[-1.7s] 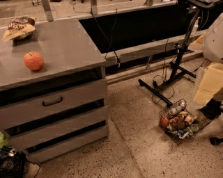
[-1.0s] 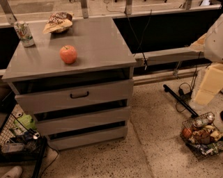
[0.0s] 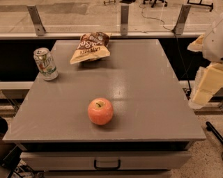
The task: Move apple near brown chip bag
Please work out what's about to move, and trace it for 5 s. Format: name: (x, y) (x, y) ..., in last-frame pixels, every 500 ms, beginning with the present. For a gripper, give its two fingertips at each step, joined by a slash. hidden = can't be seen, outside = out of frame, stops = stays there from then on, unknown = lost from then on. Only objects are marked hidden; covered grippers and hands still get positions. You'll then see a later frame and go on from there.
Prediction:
robot gripper: (188, 48)/(193, 106) (185, 51)/(189, 110) (174, 59)/(175, 115) (157, 67)/(155, 121) (143, 71)/(137, 126) (131, 72)/(121, 128) (121, 72)/(110, 126) (120, 79)/(111, 132) (119, 81)/(111, 135) (114, 80)/(109, 133) (111, 83)/(106, 135)

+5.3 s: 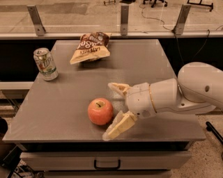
red apple: (100, 111) (100, 111) (100, 112) (99, 112) (102, 108) (109, 100) (122, 83) (132, 68) (135, 60) (137, 52) (138, 50)
robot gripper: (109, 85)/(105, 138) (103, 91)/(100, 131) (98, 97)/(96, 125) (97, 97)/(94, 125) (99, 94)/(97, 121) (107, 87)/(105, 112) (122, 71)/(117, 93) (133, 57)/(126, 76) (136, 50)/(128, 67) (138, 44)/(129, 58) (139, 42)/(129, 55)

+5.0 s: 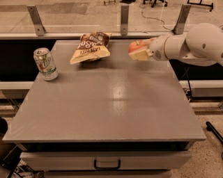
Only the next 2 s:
red apple: (138, 50) (136, 51) (133, 53) (131, 53) (130, 52)
robot gripper: (139, 42)/(129, 55) (138, 44)/(128, 56) (136, 46)/(126, 58) (134, 46)/(123, 58) (133, 46)/(122, 57)

